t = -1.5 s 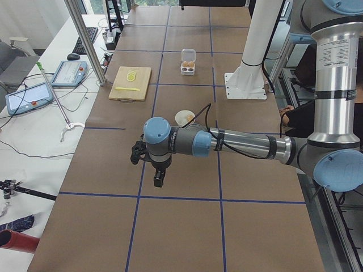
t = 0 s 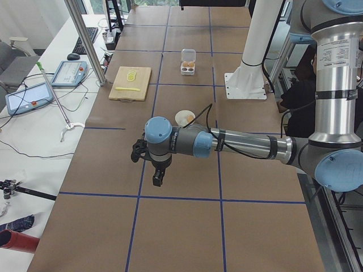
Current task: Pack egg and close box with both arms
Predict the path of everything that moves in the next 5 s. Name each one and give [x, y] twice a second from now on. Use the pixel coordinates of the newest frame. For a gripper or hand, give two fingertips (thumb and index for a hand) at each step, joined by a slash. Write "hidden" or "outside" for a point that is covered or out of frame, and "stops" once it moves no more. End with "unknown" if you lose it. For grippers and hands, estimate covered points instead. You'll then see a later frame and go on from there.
human hand: outside outside [289, 110]/[284, 112] outside outside outside [294, 115]/[290, 118] [292, 115]/[287, 118] [292, 111]/[287, 113] [293, 104]/[287, 104] [294, 97]/[288, 96]
robot's left gripper: [160, 183]/[166, 164] [159, 181]/[166, 163] [159, 175]/[167, 157] [163, 153]/[173, 138] [171, 133]/[182, 122] [179, 121]/[190, 113] [188, 118]/[195, 113] [188, 119]/[196, 114] [184, 120]/[192, 115] stops

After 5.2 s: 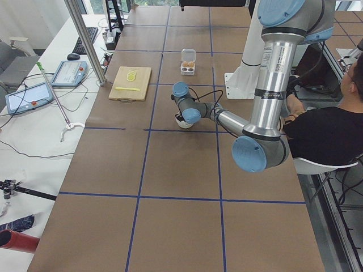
brown egg: hidden hidden hidden hidden hidden hidden [175, 107] [178, 90] [182, 73] [184, 65] [186, 65]
human hand: [294, 95]/[288, 94] [294, 95]/[288, 94] [294, 95]/[288, 94] [294, 95]/[288, 94] [294, 95]/[288, 94] [294, 96]/[288, 94] [294, 96]/[289, 94] [294, 91]/[287, 89] [293, 85]/[286, 83] stops
robot's left gripper: [185, 121]/[193, 117] [184, 123]/[192, 119] [184, 124]/[191, 120] [184, 124]/[191, 120] [183, 123]/[190, 120] [180, 119]/[187, 116] [172, 111]/[179, 107] [176, 97]/[180, 91] [186, 80]/[187, 74] [191, 67]/[192, 62] [192, 67]/[193, 62]

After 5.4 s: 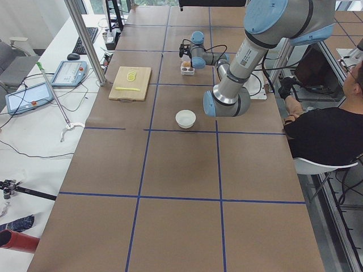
human hand: [293, 83]/[285, 80] [293, 82]/[284, 80] [293, 82]/[284, 79] [292, 81]/[283, 79] [288, 91]/[281, 88] [286, 103]/[280, 100] [289, 111]/[282, 110] [294, 110]/[287, 113] stops
robot's left gripper: [192, 68]/[193, 62] [191, 69]/[192, 62] [190, 69]/[191, 62] [180, 77]/[182, 71] [163, 86]/[167, 79] [155, 91]/[160, 85] [151, 93]/[156, 86] [149, 102]/[155, 96] [144, 120]/[154, 110] [141, 154]/[153, 141] [152, 181]/[161, 164]
robot's right gripper: [182, 12]/[181, 8] [182, 12]/[181, 8] [182, 12]/[181, 8] [181, 19]/[181, 16] [180, 39]/[182, 35] [181, 56]/[183, 53] [181, 57]/[184, 54] [180, 46]/[183, 43] [180, 26]/[182, 23] [181, 10]/[181, 6] [183, 7]/[183, 4]

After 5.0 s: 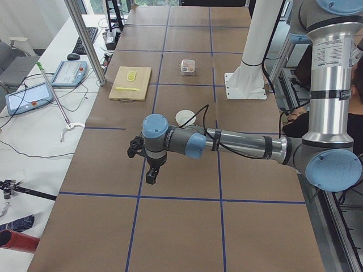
robot's left gripper: [153, 182]/[161, 165] [151, 185]/[159, 168] [152, 186]/[159, 169] [159, 188]/[165, 170] [161, 188]/[167, 170] [161, 187]/[166, 168] [161, 184]/[167, 165] [163, 186]/[167, 167] [163, 189]/[166, 169] [164, 197]/[168, 177] [165, 200]/[170, 180]

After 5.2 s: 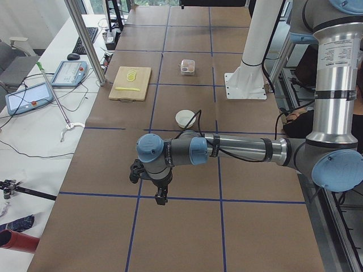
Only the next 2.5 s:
robot's left gripper: [165, 201]/[170, 180] [166, 202]/[170, 181] [167, 205]/[171, 184] [166, 210]/[170, 189] stops

